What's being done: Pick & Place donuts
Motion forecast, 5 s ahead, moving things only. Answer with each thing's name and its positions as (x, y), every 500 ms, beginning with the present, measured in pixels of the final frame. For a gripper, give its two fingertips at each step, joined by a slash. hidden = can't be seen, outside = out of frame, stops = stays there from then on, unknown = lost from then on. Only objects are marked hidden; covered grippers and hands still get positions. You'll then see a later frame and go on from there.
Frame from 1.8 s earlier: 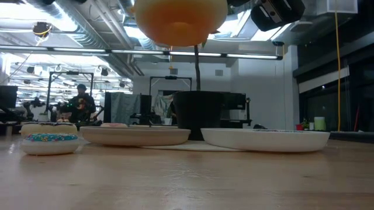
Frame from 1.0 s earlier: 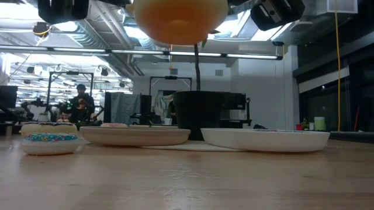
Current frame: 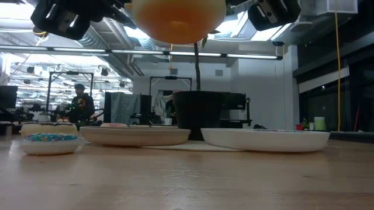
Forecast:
large blue-iced donut: (179, 12) (183, 12) (183, 11) (184, 9) (182, 4) (180, 2) (156, 23) (132, 29) (123, 41) (124, 61) (126, 74)
robot's left gripper: (135, 24)/outside (141, 27)/outside (149, 16)/(156, 4) (150, 6)/(151, 4) (148, 3)/(148, 2) (147, 2)/(147, 2) (131, 22)/(131, 22) (108, 28)/(108, 28) (107, 39)/(108, 39) (105, 61)/(105, 61) (115, 72)/(115, 72)
robot's right gripper: (199, 17)/(201, 19) (200, 16)/(202, 19) (199, 16)/(202, 19) (201, 16)/(206, 22) (201, 4)/(219, 28) outside/(249, 18) (284, 7)/(288, 22) (288, 9)/(292, 23) (298, 9)/(300, 24) outside/(319, 19) outside/(305, 5)

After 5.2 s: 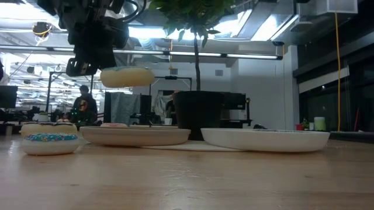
large blue-iced donut: (127, 77) (135, 87) (140, 105) (144, 121) (146, 126) (146, 128) stops
robot's left gripper: (116, 73)/(116, 73) (125, 79)/(125, 79) (132, 102)/(132, 102) (135, 116)/(135, 116) (135, 121)/(137, 120) (133, 117)/(138, 112) (132, 109)/(141, 101) (141, 104)/(152, 95) (141, 95)/(150, 89) (150, 106)/(158, 102) (153, 119)/(160, 117)
robot's right gripper: outside/(302, 1) outside/(301, 0) outside outside outside outside outside outside stops

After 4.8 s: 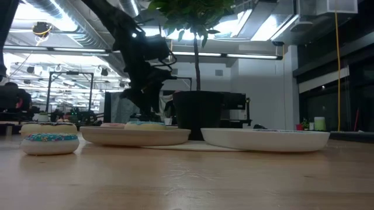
small pink-iced donut: hidden hidden hidden hidden hidden hidden (143, 116) (129, 113) (113, 109) (98, 101) (81, 91)
robot's left gripper: (151, 115)/(159, 112) (154, 125)/(161, 122) (156, 129)/(162, 127) (156, 130)/(160, 129) (157, 132)/(160, 131) (159, 127)/(159, 127) (145, 117)/(145, 117) (130, 113)/(131, 113) (113, 113)/(113, 112) (98, 101)/(98, 101) (83, 94)/(83, 94)

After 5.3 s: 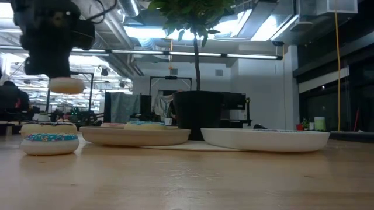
small pink-iced donut: (67, 86) (79, 61) (95, 33) (137, 7) (178, 0) (194, 0) (194, 0) hidden hidden hidden hidden
robot's left gripper: (69, 88)/(69, 88) (69, 68)/(69, 68) (97, 39)/(97, 39) (128, 3)/(128, 3) outside outside outside outside outside outside outside

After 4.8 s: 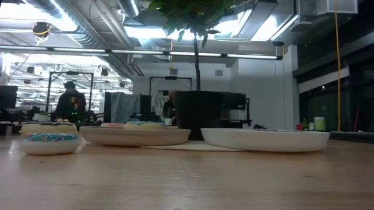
robot's right gripper: outside outside outside outside outside outside outside outside (261, 20)/(262, 21) (260, 73)/(262, 73) (276, 96)/(277, 97)

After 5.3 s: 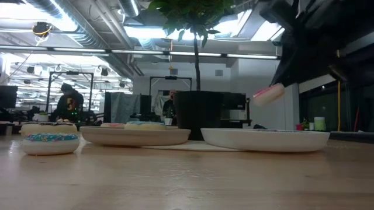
small pink-iced donut: (269, 95) (254, 103) (236, 105) (232, 124) (235, 127) (238, 130) hidden hidden hidden hidden hidden
robot's right gripper: (271, 89)/(272, 90) (254, 98)/(254, 98) (236, 101)/(236, 101) (232, 120)/(232, 120) (232, 120)/(236, 124) (230, 120)/(236, 125) (231, 119)/(238, 124) (236, 85)/(242, 92) (247, 54)/(251, 64) (288, 17)/(289, 35) outside

